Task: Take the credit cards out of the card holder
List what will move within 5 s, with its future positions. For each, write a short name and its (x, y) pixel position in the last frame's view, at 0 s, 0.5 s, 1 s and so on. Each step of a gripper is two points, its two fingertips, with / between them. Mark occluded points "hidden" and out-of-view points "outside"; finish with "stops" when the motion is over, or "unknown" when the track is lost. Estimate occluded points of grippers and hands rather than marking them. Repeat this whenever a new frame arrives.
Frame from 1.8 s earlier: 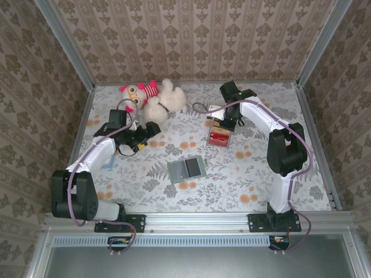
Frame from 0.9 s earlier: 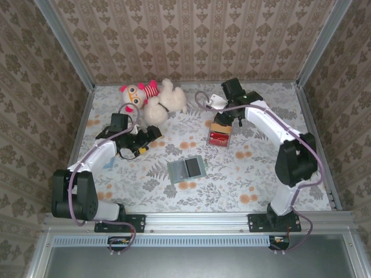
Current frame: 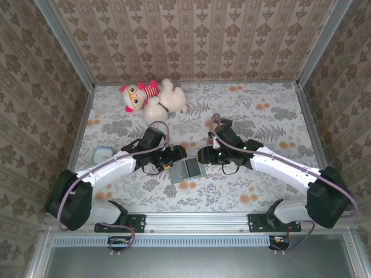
first black credit card: (193, 167) (193, 167) (193, 167) (193, 168) (192, 168) (192, 168) (191, 168) (191, 167) (188, 167) (184, 169) (175, 156)
robot's left gripper: (172, 164)/(185, 156) (178, 161)/(184, 156) (182, 163)/(186, 161) (184, 164)/(188, 161) (182, 166)/(185, 163) (183, 166)/(186, 164) (184, 166)/(186, 164) (184, 165)/(184, 164) (181, 164)/(181, 164) (177, 165)/(177, 165) (165, 156)/(165, 156)
robot's right gripper: (199, 158)/(209, 158) (193, 165)/(199, 166) (196, 163)/(202, 164) (196, 165)/(200, 165) (197, 165)/(200, 165) (197, 165)/(199, 166) (197, 166)/(199, 166) (197, 165)/(198, 166) (195, 165)/(197, 165) (196, 164)/(197, 165) (188, 153)/(196, 155)

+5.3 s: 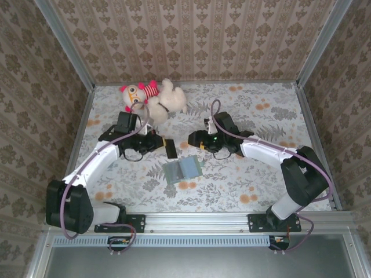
first black credit card: (170, 149) (179, 130) (181, 127) (195, 122) (209, 116) (222, 112) (221, 115) (221, 118) (222, 120) stops
robot's left gripper: (164, 145)/(165, 145) (172, 126)/(172, 126) (173, 124)/(173, 124) (170, 128)/(173, 124) (147, 139)/(160, 128) (138, 146)/(154, 136) (139, 148)/(154, 137) (140, 150)/(155, 139) (141, 151)/(155, 140) (141, 152)/(155, 141) (141, 157)/(156, 145)
robot's right gripper: (188, 142)/(197, 146) (183, 128)/(189, 134) (183, 125)/(185, 128) (184, 127)/(184, 127) (208, 115)/(208, 115) (223, 114)/(224, 113) (222, 114)/(222, 114) (223, 118)/(223, 117) (223, 118)/(223, 115) (224, 119)/(225, 114) (226, 111)/(233, 106)

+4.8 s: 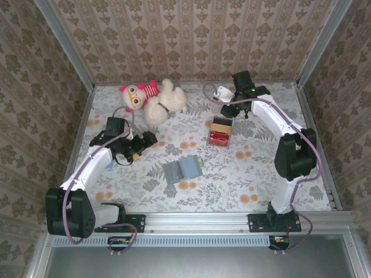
robot's left gripper: (141, 153)/(155, 142) (144, 162)/(158, 151) (150, 167)/(164, 158) (158, 168)/(168, 161) (164, 170)/(172, 164) (166, 170)/(171, 166) (167, 170)/(172, 166) (168, 168)/(173, 165) (169, 169)/(174, 166) stops
robot's right gripper: (224, 112)/(227, 106) (226, 122)/(236, 122) (196, 156)/(206, 155) (187, 168)/(196, 167) (190, 170)/(200, 169) (192, 170)/(196, 169) (188, 170)/(188, 170) (198, 171)/(198, 171) stops

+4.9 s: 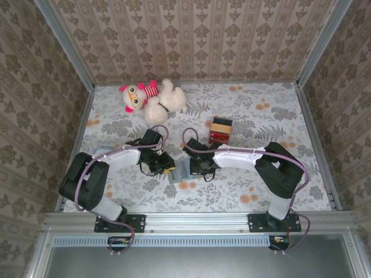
second black credit card: (179, 170) (180, 170) (184, 166) (186, 165) (188, 165) (190, 167) stops
robot's left gripper: (171, 170)/(174, 168) (173, 169)/(176, 167) (183, 165)/(186, 163) (188, 162)/(193, 158) (184, 159)/(191, 152) (178, 162)/(182, 158) (176, 165)/(179, 162) (180, 164)/(183, 161) (182, 166)/(185, 163) (181, 167)/(184, 164) (183, 165)/(185, 163)
robot's right gripper: (198, 171)/(198, 171) (197, 171)/(198, 171) (193, 165)/(196, 165) (206, 158)/(213, 160) (197, 158)/(202, 158) (185, 167)/(188, 166) (193, 167)/(196, 167) (193, 162)/(197, 162) (195, 167)/(198, 167) stops

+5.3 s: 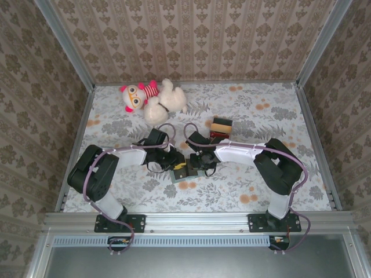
second black credit card: (192, 167) (192, 167) (191, 167) (174, 165) (178, 142) (184, 126) (181, 122) (203, 104) (224, 104) (223, 114) (222, 116)
robot's left gripper: (183, 165)/(186, 163) (182, 166)/(185, 164) (184, 165)/(184, 165) (170, 161)/(170, 161) (172, 140)/(172, 140) (177, 124)/(177, 124) (174, 122)/(174, 122) (146, 138)/(157, 126) (135, 143)/(149, 131) (136, 145)/(150, 133) (138, 147)/(152, 134)
robot's right gripper: (196, 167)/(198, 167) (196, 167)/(198, 167) (196, 167)/(198, 167) (193, 164)/(198, 164) (189, 136)/(199, 140) (184, 125)/(189, 130) (186, 123)/(186, 123) (205, 106)/(206, 106) (227, 106)/(227, 105) (226, 116)/(226, 116) (225, 116)/(225, 116)

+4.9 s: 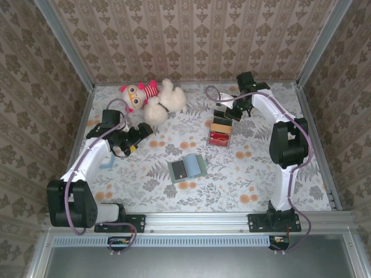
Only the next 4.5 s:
robot's left gripper: (137, 146)/(151, 134) (139, 147)/(152, 134) (139, 148)/(152, 135) (140, 149)/(153, 136) (140, 149)/(153, 136) (140, 149)/(153, 136) (142, 151)/(155, 139) (158, 157)/(170, 148) (171, 163)/(176, 159) (172, 165)/(175, 163)
robot's right gripper: (225, 115)/(225, 115) (224, 118)/(224, 117) (223, 114)/(223, 114) (222, 114)/(222, 113) (224, 118)/(224, 117) (225, 122)/(227, 116) (224, 109)/(230, 104) (203, 134)/(212, 135) (189, 160)/(198, 161) (185, 165)/(193, 166)

